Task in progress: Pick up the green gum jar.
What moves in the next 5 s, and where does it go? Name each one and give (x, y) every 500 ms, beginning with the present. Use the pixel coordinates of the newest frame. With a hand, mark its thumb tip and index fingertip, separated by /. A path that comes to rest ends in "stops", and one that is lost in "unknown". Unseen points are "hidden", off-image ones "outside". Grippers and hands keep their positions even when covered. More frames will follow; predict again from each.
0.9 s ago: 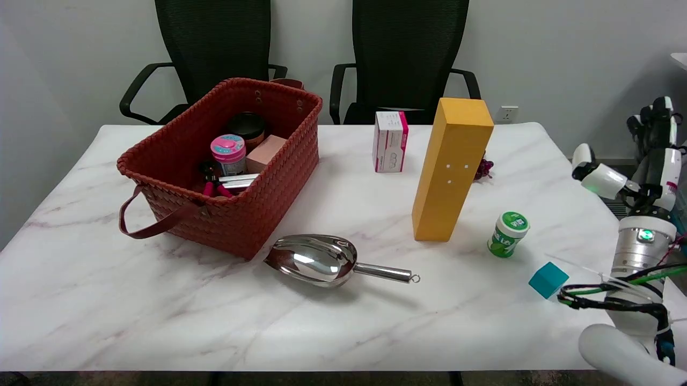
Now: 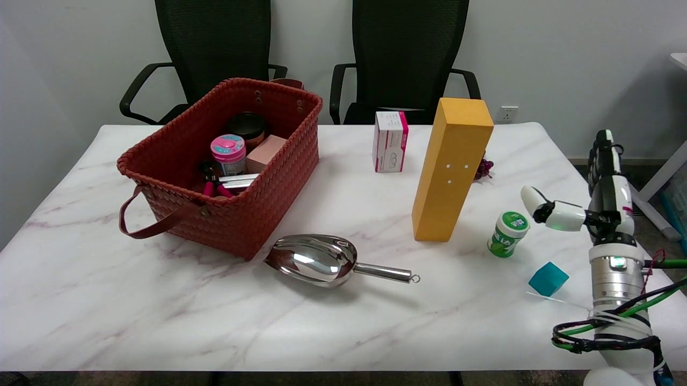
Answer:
five-fingered robot hand: (526, 191)/(605, 133) (512, 205)/(584, 148) (499, 218)/(560, 164) (493, 225)/(549, 174) (489, 225)/(543, 175) (485, 224)/(537, 177) (492, 224)/(545, 176) (488, 224)/(542, 177) (484, 224)/(534, 179) (485, 225)/(521, 184) (490, 222)/(504, 194)

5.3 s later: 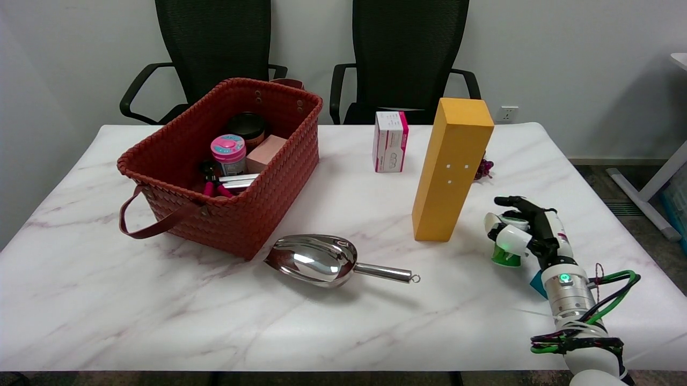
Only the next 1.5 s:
green gum jar: (510, 241) (520, 236) (540, 218) (569, 179)
five-fingered robot hand: (489, 218)/(496, 200) (495, 210)/(501, 207) (513, 189)/(522, 186) (543, 145)/(552, 140)

